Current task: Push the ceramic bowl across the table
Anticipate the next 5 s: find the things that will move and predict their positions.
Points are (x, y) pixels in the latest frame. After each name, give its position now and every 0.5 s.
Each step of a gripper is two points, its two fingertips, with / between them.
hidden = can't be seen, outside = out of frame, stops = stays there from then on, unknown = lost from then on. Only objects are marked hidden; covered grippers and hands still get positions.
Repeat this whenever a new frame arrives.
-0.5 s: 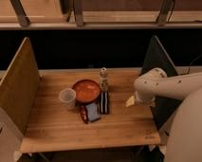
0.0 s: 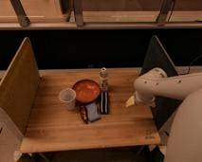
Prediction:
robot's right gripper: (129, 106)/(151, 104) (129, 106)/(151, 104) (129, 106)/(151, 104) (133, 106)/(147, 105) (136, 106)/(138, 105) (120, 107)/(121, 107) (115, 108)/(116, 108) (114, 107)/(115, 107) (108, 106)/(109, 105) (101, 105)/(102, 104) (98, 101)/(99, 100)

